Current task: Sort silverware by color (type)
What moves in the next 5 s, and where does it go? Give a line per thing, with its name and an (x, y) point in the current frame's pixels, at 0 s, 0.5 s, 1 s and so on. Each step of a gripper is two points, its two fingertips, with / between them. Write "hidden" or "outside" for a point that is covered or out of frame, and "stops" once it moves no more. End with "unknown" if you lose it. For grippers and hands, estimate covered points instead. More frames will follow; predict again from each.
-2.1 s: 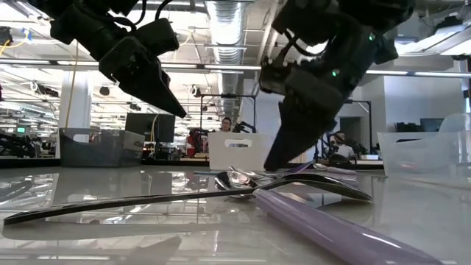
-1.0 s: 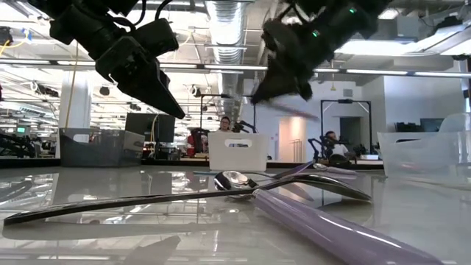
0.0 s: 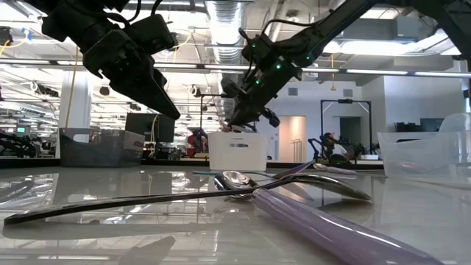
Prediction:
iridescent spoon: (259, 173) (259, 173) (259, 173) (259, 173) (259, 173) (259, 173) (259, 173) (256, 169) (239, 101) (208, 31) (185, 24)
robot's left gripper: (179, 116)/(175, 114) (179, 116)/(175, 114) (179, 117)/(175, 114) (177, 118)/(172, 116) (185, 110)/(181, 107) (229, 140)/(225, 140) (255, 172)/(252, 173) (246, 179)/(246, 179) (250, 88)/(250, 88) outside outside
robot's right gripper: (227, 126)/(229, 128) (230, 128)/(233, 129) (229, 126)/(237, 130) (286, 92)/(293, 96) (326, 101)/(332, 107) (322, 79)/(325, 90) (330, 73)/(331, 83) (325, 75)/(327, 84) (327, 63)/(327, 74) (227, 26)/(233, 36) (186, 10)/(195, 23)

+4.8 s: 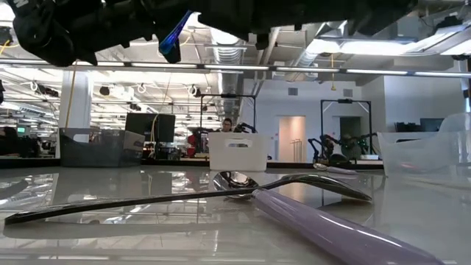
iridescent spoon: (184, 22) (186, 26) (190, 37) (217, 56) (311, 64) (419, 73) (434, 94) (429, 117) (421, 141) stops
robot's left gripper: outside (203, 6)/(203, 5) (205, 16)/(205, 16) (208, 53)/(209, 47) (205, 79)/(206, 73) stops
robot's right gripper: (191, 5)/(200, 18) (186, 10)/(193, 24) (192, 31)/(195, 36) (200, 60)/(202, 61) (299, 66)/(300, 67) (454, 78)/(455, 79) outside outside outside (449, 110)/(458, 116) (443, 149)/(448, 146)

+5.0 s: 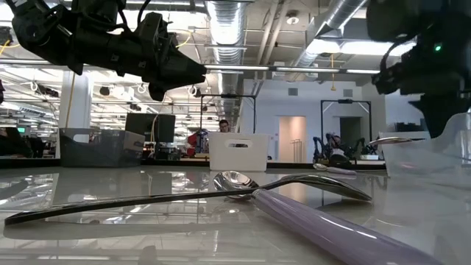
iridescent spoon: (421, 141) (418, 141) (414, 96) (421, 74) (424, 103) (428, 114) (427, 132) (425, 153) (424, 162) stops
robot's left gripper: (205, 78)/(206, 72) (205, 79)/(206, 73) (204, 80)/(206, 75) (205, 80)/(206, 74) (205, 80)/(206, 74) (204, 80)/(206, 75) (204, 80)/(206, 75) (203, 87)/(204, 81) (177, 98)/(174, 88) (106, 31)/(86, 7) (180, 44)/(164, 20)
robot's right gripper: (443, 149)/(448, 146) (435, 155)/(437, 154) (422, 104)/(424, 105) (440, 78)/(441, 79) (443, 110)/(444, 112) (446, 120)/(449, 122) (454, 111)/(464, 120) (423, 85)/(429, 100) (357, 51)/(354, 70) (327, 64)/(323, 81) (325, 58)/(320, 76)

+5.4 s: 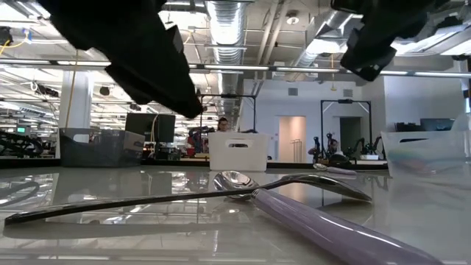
large silver spoon: (199, 196) (199, 196) (189, 132) (179, 68) (168, 17) (154, 18) (140, 18) (153, 39) (202, 99) (193, 91) (194, 92)
robot's left gripper: (200, 112)/(191, 95) (220, 169)/(218, 168) (216, 236)/(215, 245) (223, 89)/(223, 89) outside outside (171, 0)/(171, 0) (172, 13)/(168, 0) (201, 67)/(202, 58) (215, 95)/(216, 87) (209, 102)/(209, 102)
robot's right gripper: (364, 40)/(351, 64) (367, 39)/(353, 62) (353, 48)/(342, 68) (349, 50)/(339, 69) (314, 22)/(302, 40) outside outside (232, 6)/(232, 6) (251, 56)/(251, 57) (240, 53)/(240, 54) (242, 58)/(242, 59)

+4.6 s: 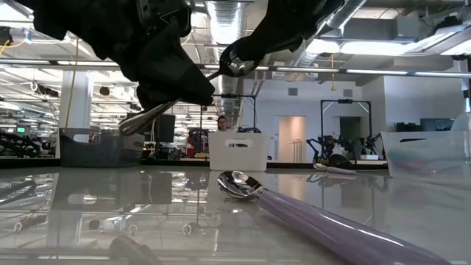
large silver spoon: (191, 90) (194, 93) (190, 86) (148, 90) (116, 112) hidden hidden hidden hidden hidden hidden
robot's left gripper: (213, 99)/(214, 92) (208, 103)/(208, 103) (198, 95)/(198, 95) (141, 93)/(141, 93) (109, 116)/(109, 116) (116, 128)/(116, 128) (108, 132)/(114, 132) (133, 108)/(141, 106) (210, 47)/(210, 33) (238, 55)/(232, 37) (257, 45)/(251, 24)
robot's right gripper: (241, 56)/(241, 56) (242, 58)/(243, 59) (264, 81)/(263, 84) (319, 102)/(308, 102) (320, 94)/(309, 96) (318, 96)/(307, 97) (319, 97)/(309, 98) (326, 98)/(315, 100) (410, 69)/(381, 90) outside outside

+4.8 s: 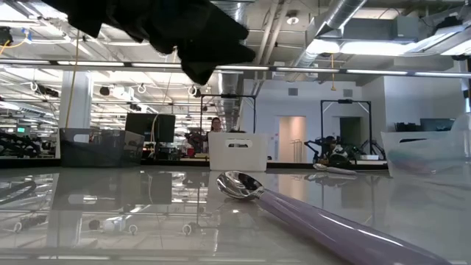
silver spoon: hidden hidden hidden hidden hidden hidden hidden hidden hidden (162, 63) (161, 116)
robot's left gripper: (256, 51)/(250, 32) (257, 47)/(252, 27) (257, 52)/(253, 33) (256, 53)/(251, 33) (248, 63)/(242, 44) (249, 14)/outside outside outside outside (167, 74)/(167, 74) (138, 109)/(138, 109)

